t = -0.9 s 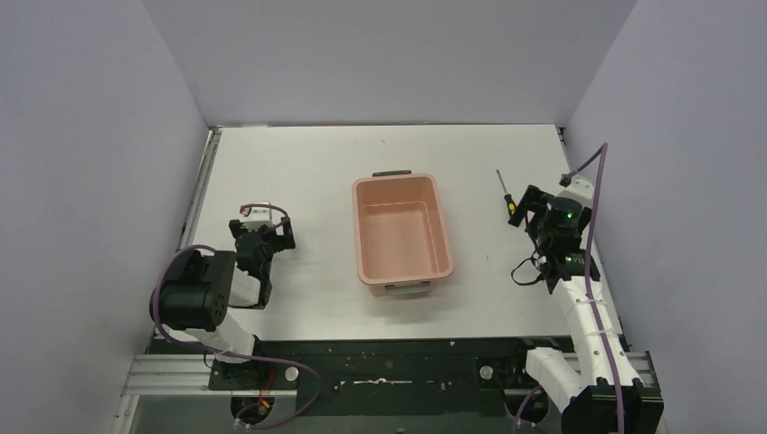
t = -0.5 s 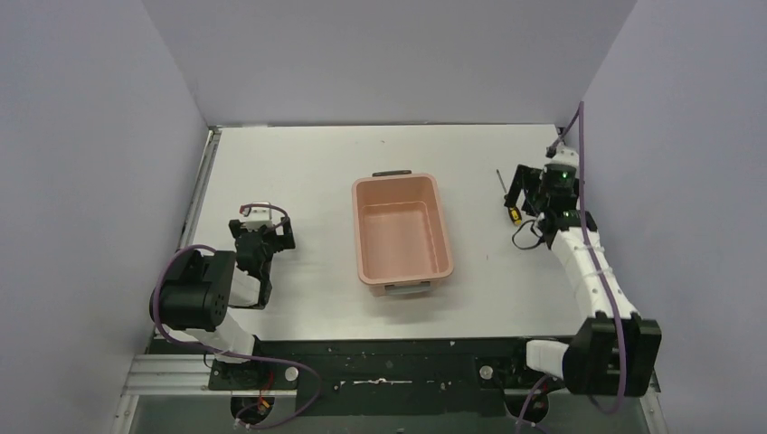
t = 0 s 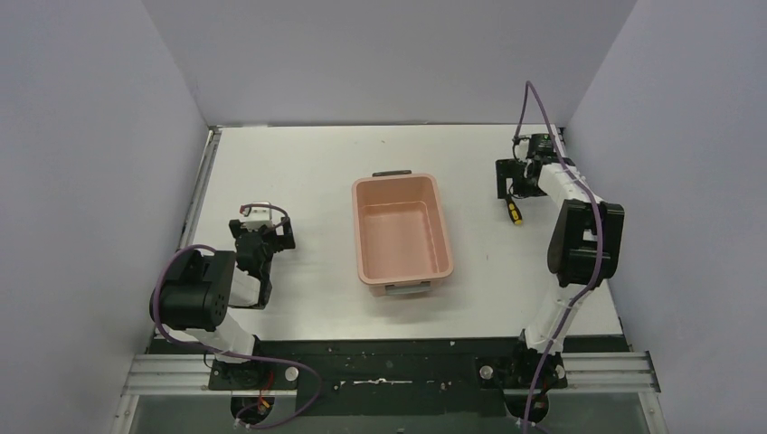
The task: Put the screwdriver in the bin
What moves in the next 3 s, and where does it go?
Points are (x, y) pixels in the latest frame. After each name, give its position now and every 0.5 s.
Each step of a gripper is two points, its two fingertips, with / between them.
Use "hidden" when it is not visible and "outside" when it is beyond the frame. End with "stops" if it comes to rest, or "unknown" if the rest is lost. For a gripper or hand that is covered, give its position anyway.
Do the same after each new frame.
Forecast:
yellow and black screwdriver: (508, 198) (514, 198) (483, 179) (437, 180) (420, 209) (404, 237) (394, 252)
right gripper: (501, 195)/(542, 194) (513, 204)/(520, 203) (481, 188)/(488, 187) (433, 187)/(443, 187) (410, 208)/(436, 207) (387, 228)/(429, 226) (375, 229)/(428, 227)

